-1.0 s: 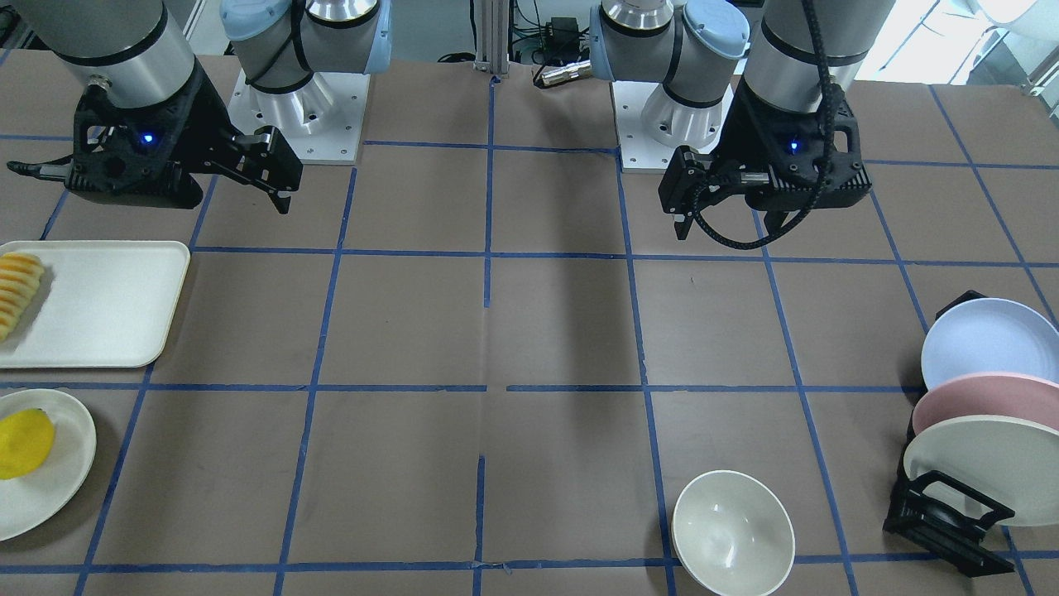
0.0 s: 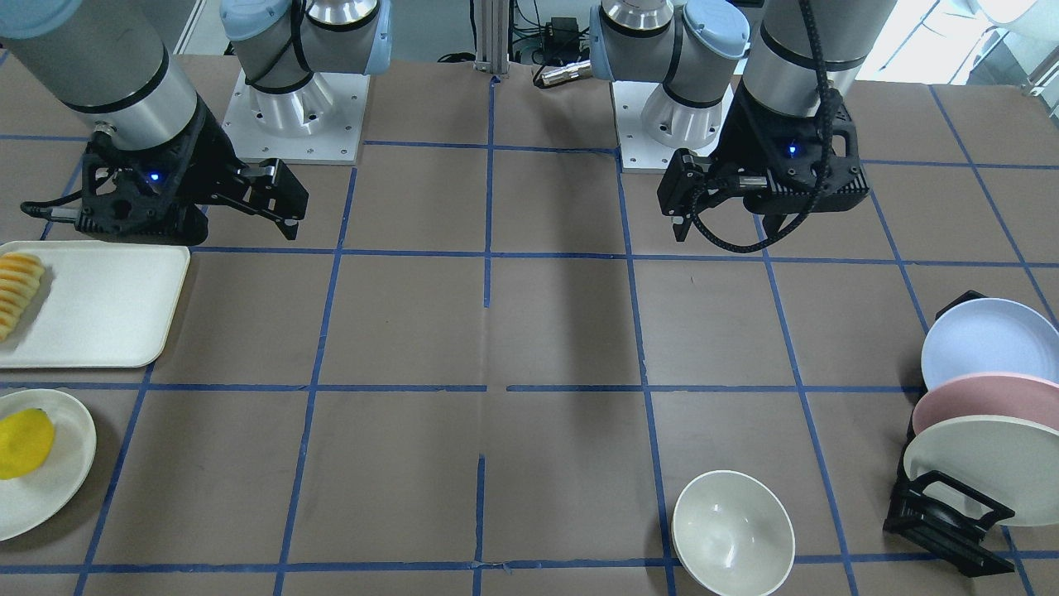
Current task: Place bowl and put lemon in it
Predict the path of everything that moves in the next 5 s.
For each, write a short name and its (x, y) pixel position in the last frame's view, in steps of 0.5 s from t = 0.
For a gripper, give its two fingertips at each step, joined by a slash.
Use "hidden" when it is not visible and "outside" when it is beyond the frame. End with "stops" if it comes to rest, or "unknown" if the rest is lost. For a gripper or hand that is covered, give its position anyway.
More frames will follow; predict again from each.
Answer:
white bowl: (733, 533) (733, 533) (733, 533) (733, 533) (733, 533) (733, 533) (733, 533) (733, 533) (725, 526) (697, 501) (668, 476)
robot's left gripper: (762, 233)/(681, 237) (762, 234)/(681, 238) (763, 233)/(681, 237) (768, 245)/(687, 249) (785, 302)/(705, 305) (804, 430)/(731, 434) (817, 503)/(751, 508) (806, 524)/(744, 528) (791, 535)/(751, 538) (769, 540)/(769, 540) (714, 481)/(714, 481)
robot's right gripper: (292, 234)/(209, 231) (200, 297)/(119, 285) (75, 355)/outside (28, 396)/outside (20, 420)/outside (31, 431)/outside (42, 438)/outside (43, 440)/outside (32, 428)/outside (8, 406)/outside (60, 414)/(4, 413)

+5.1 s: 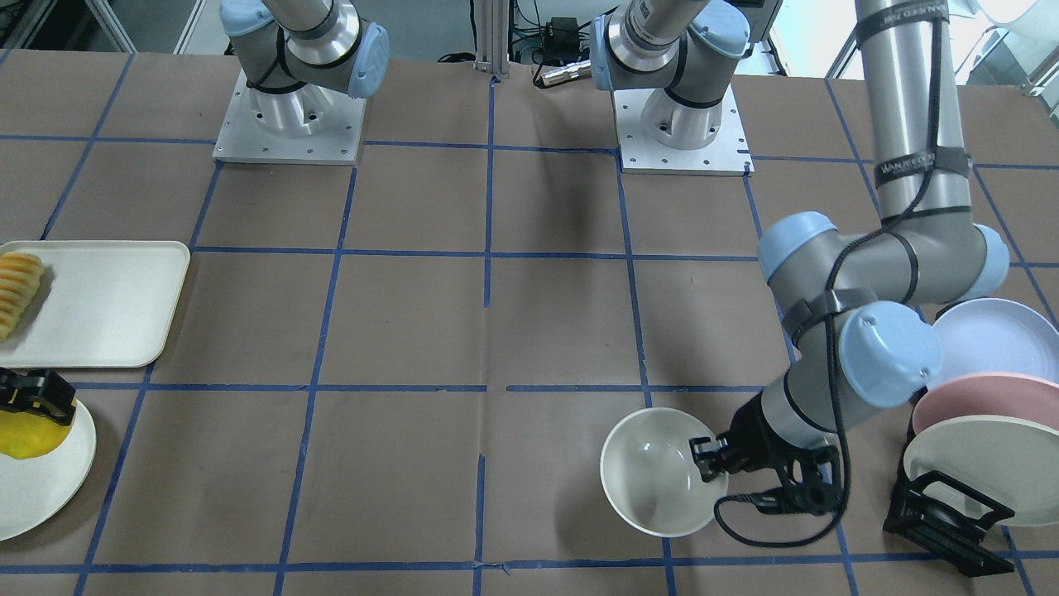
white bowl: (664, 472) (554, 411) (483, 371) stops
yellow lemon: (31, 427) (93, 428) (164, 424) (255, 410) (336, 399) (401, 392) (467, 385) (487, 380) stops
robot's left gripper: (694, 462)/(694, 462) (557, 391)/(557, 391) (531, 377)/(531, 377) (535, 378)/(528, 378) (595, 377)/(537, 376) (700, 304)/(626, 303) (761, 243)/(681, 242) (770, 246)/(690, 246) stops
robot's right gripper: (73, 416)/(16, 416) (129, 420)/(75, 418) (188, 414)/(134, 411) (275, 403)/(222, 399) (373, 386)/(323, 381) (447, 364)/(400, 361) (501, 371)/(457, 369) (507, 372)/(466, 370) (513, 368)/(456, 366) (491, 365)/(425, 362) (385, 321)/(313, 313)

